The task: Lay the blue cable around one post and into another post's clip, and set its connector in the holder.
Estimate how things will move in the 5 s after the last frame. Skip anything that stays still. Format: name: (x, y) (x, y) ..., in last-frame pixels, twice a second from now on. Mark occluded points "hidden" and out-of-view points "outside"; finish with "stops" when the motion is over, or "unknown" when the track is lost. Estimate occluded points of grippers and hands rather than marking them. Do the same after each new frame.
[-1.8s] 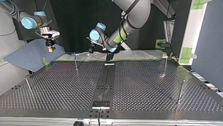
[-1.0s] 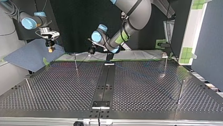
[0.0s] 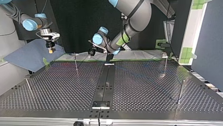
robot's left gripper: (89, 57) (89, 59) (90, 60) (91, 60) (91, 59) (92, 60) (93, 60) (93, 60) (93, 60) (93, 61) (93, 61)

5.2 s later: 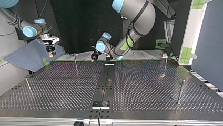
robot's left gripper: (92, 61) (92, 61) (93, 62) (93, 62) (93, 61) (96, 59) (97, 56) (98, 56) (98, 55) (96, 55) (98, 56)
robot's right gripper: (52, 54) (53, 56) (52, 58) (53, 58) stops

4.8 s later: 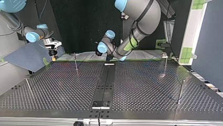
robot's left gripper: (97, 56) (97, 58) (98, 62) (99, 63) (100, 64) (100, 64) (99, 60) (95, 60) (84, 50) (81, 46) (78, 53)
robot's right gripper: (55, 58) (54, 59) (52, 60) (51, 60) (49, 61) (48, 62) (50, 62) (53, 62) (54, 62) stops

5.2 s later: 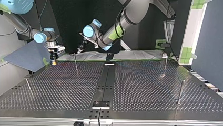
robot's left gripper: (79, 51) (79, 48) (77, 50) (79, 49) (79, 49) (79, 49) (80, 50) (80, 50) (83, 50) (85, 55) (87, 57)

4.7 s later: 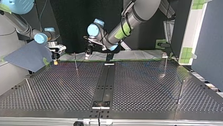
robot's left gripper: (87, 57) (87, 56) (90, 55) (93, 54) (100, 52) (104, 49) (111, 45) (117, 38) (123, 32) (130, 26) (133, 22)
robot's right gripper: (57, 62) (57, 62) (58, 62) (60, 62) (61, 62) (61, 62) (62, 62) (63, 62) (59, 65) (58, 68) (55, 67)

